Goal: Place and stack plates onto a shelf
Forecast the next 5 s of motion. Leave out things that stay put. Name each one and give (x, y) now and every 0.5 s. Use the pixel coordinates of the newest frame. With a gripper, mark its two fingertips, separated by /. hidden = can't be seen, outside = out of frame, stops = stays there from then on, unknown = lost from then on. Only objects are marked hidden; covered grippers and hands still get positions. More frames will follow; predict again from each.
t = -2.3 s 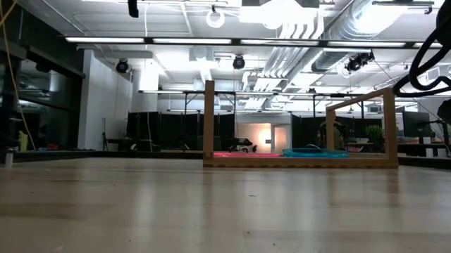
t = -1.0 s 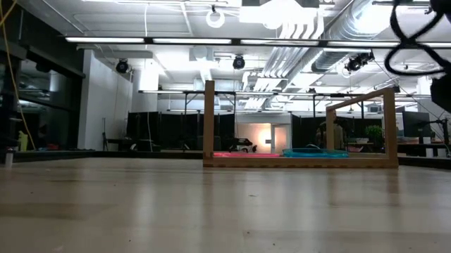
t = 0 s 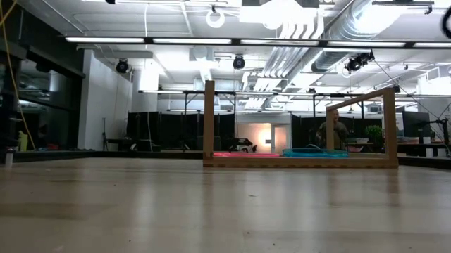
translucent pink plate: hidden hidden (440, 184) (374, 94) (295, 85) (266, 121) (248, 143) (247, 151) stops
robot's right gripper: outside outside outside outside (314, 104)/(314, 104) (288, 119)/(288, 119) (277, 137)/(277, 137) (266, 131)/(279, 140) (265, 76)/(276, 91) (272, 8)/(274, 25) (273, 12)/(273, 13)

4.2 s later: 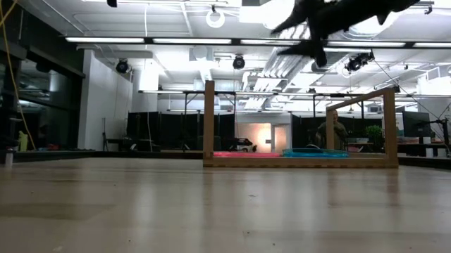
robot's left gripper: outside outside outside outside outside (107, 10)/(107, 10) (104, 52)/(104, 52) stops
robot's right gripper: (270, 39)/(276, 57) (272, 11)/(273, 18) (273, 11)/(273, 12) (274, 13)/(274, 13) (274, 14)/(274, 14) (274, 16)/(274, 16) (281, 12)/(281, 12) (331, 25)/(331, 25) (363, 16)/(363, 16) (368, 41)/(368, 41) (364, 57)/(364, 57)

